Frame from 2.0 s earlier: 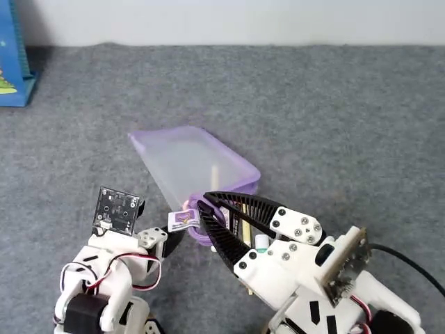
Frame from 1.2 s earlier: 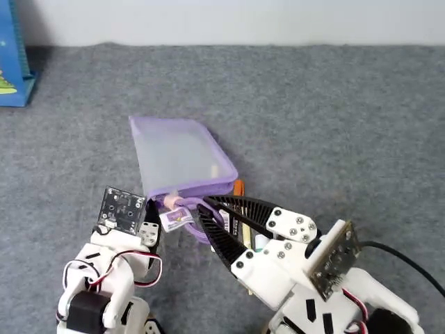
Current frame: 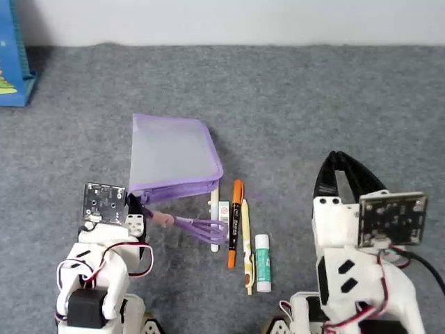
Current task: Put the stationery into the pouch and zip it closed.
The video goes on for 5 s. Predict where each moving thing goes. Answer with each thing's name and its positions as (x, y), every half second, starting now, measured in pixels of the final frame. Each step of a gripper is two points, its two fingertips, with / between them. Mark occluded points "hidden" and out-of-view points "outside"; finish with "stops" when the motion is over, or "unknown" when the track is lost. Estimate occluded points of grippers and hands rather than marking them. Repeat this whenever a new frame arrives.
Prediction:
left gripper: (128, 194)/(132, 193) (128, 194)/(132, 193) (128, 194)/(132, 193) (128, 194)/(132, 194) (128, 195)/(132, 194) (128, 195)/(132, 194) (129, 195)/(133, 194) (129, 195)/(133, 194) (130, 195)/(134, 195) (129, 196)/(154, 199) (124, 197)/(160, 205)
right gripper: (332, 152)/(339, 152) (264, 185)/(275, 179) (206, 214)/(221, 203) (192, 225)/(204, 214) (184, 225)/(191, 220) (189, 222)/(193, 218) (214, 203)/(219, 200) (261, 178)/(266, 175) (287, 165)/(293, 163) (267, 167)/(274, 162) (251, 173)/(259, 167)

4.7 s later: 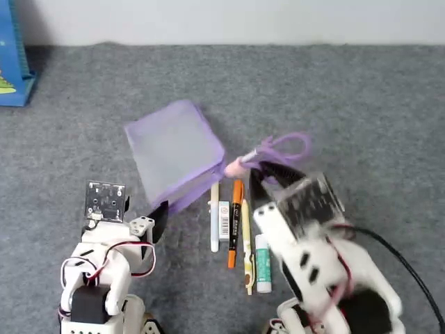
purple mesh zipper pouch: (175, 154) (178, 175) (168, 184) (157, 192) (154, 189) (156, 189) (156, 189) (156, 189) (155, 189) (153, 188) (153, 184)
orange and black marker: (235, 223) (235, 223) (235, 223) (235, 223) (235, 223) (235, 223) (235, 223) (236, 225) (244, 225) (259, 215) (248, 201)
left gripper: (129, 197)/(168, 201) (121, 196)/(155, 208) (114, 197)/(136, 209) (107, 198)/(116, 209) (103, 193)/(112, 204) (106, 193)/(113, 201) (106, 193)/(113, 201) (106, 193)/(113, 201) (103, 191)/(110, 199) (99, 186)/(107, 191) (102, 181)/(109, 183)
right gripper: (252, 169)/(260, 162) (250, 175)/(258, 170) (260, 176)/(281, 169) (273, 175)/(310, 167) (264, 188)/(292, 181) (247, 194)/(270, 187) (232, 198)/(252, 191) (230, 198)/(243, 194) (236, 192)/(245, 190) (250, 170)/(261, 166) (237, 150)/(252, 142)

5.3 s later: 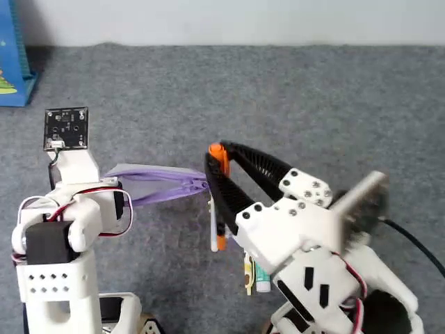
purple mesh zipper pouch: (154, 184) (160, 184) (153, 184) (145, 185) (138, 186) stops
orange and black marker: (220, 198) (171, 168) (164, 174) (156, 180) (149, 186) (149, 188) (149, 190) (149, 190) (149, 190) (149, 190) hidden
cream and pale blue pen: (215, 208) (215, 208) (215, 208) (215, 208) (215, 208) (215, 208) (215, 208) (218, 207) (221, 189) (197, 186) (166, 184)
left gripper: (104, 181)/(111, 183) (110, 182)/(117, 184) (103, 182)/(110, 185) (95, 183)/(102, 186) (88, 184)/(95, 186) (89, 185)/(96, 188) (89, 186)/(96, 190) (89, 186)/(96, 190) (89, 186)/(96, 190) (89, 186)/(96, 190) (93, 186)/(100, 189)
right gripper: (207, 154)/(222, 143) (166, 135)/(183, 120) (187, 153)/(207, 140) (208, 170)/(231, 160) (229, 188)/(255, 180) (218, 196)/(242, 188) (207, 204)/(228, 197) (212, 203)/(224, 200) (215, 184)/(224, 180) (184, 173)/(197, 164) (153, 179)/(168, 165)

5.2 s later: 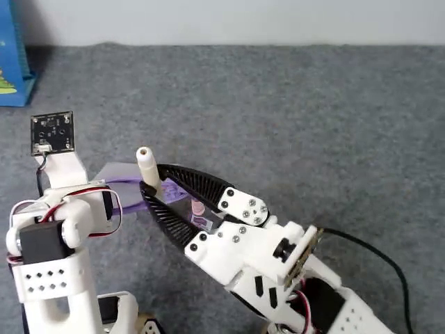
cream and pale blue pen: (154, 183) (139, 182) (139, 189) hidden hidden hidden hidden hidden hidden hidden hidden
eraser with barcode sleeve: hidden (232, 221) (232, 221) (232, 221) (232, 221) (232, 221) (233, 221) (235, 222) (238, 220) (232, 196) (218, 170)
yellow patterned pen: hidden (248, 247) (248, 247) (248, 247) (248, 247) (248, 247) (246, 247) (247, 247) (246, 246) (244, 223) (232, 197)
right gripper: (141, 182)/(157, 167) (126, 182)/(139, 168) (127, 188)/(146, 163) (154, 199)/(178, 171) (189, 209)/(215, 191) (225, 219)/(253, 210) (220, 222)/(246, 216) (229, 219)/(248, 215) (232, 216)/(250, 213) (222, 190)/(243, 184) (206, 166)/(229, 155)

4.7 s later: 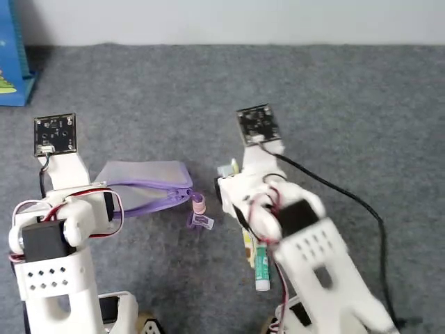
eraser with barcode sleeve: (230, 186) (205, 165) (168, 150) (152, 151) (152, 164) (150, 174) (140, 181) (129, 187) (124, 187) stops
yellow patterned pen: (243, 214) (218, 187) (180, 166) (162, 163) (160, 172) (157, 179) (151, 182) (144, 185) (140, 186) stops
right gripper: (218, 180)/(240, 173) (192, 163)/(218, 147) (154, 153)/(182, 130) (138, 156)/(165, 133) (139, 169)/(164, 146) (140, 179)/(164, 157) (143, 181)/(170, 155) (146, 182)/(175, 153) (195, 200)/(226, 179) (246, 231)/(275, 223) (243, 242)/(266, 236)

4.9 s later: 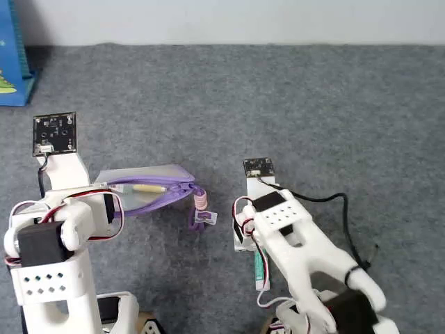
purple mesh zipper pouch: (143, 189) (143, 189) (143, 189) (143, 189) (143, 190) (143, 190) (143, 190) (143, 190) (143, 190) (163, 182) (182, 174)
green and white glue stick: (261, 262) (234, 244) (207, 225) (182, 207) (160, 187) (142, 179) (130, 188) (120, 195) (120, 195) (154, 184) (187, 174)
left gripper: (97, 187)/(104, 191) (97, 187)/(104, 191) (97, 187)/(104, 191) (97, 187)/(104, 191) (98, 188)/(105, 192) (98, 188)/(105, 192) (98, 188)/(105, 192) (98, 188)/(105, 191) (98, 188)/(105, 191) (136, 170)/(155, 181) (174, 153)/(205, 171)
right gripper: (248, 246)/(271, 240) (220, 229)/(243, 220) (192, 212)/(216, 199) (167, 196)/(189, 181) (146, 181)/(166, 166) (144, 178)/(164, 164) (174, 193)/(194, 179) (195, 205)/(215, 192) (188, 200)/(201, 192) (198, 210)/(214, 202) (208, 220)/(228, 213)

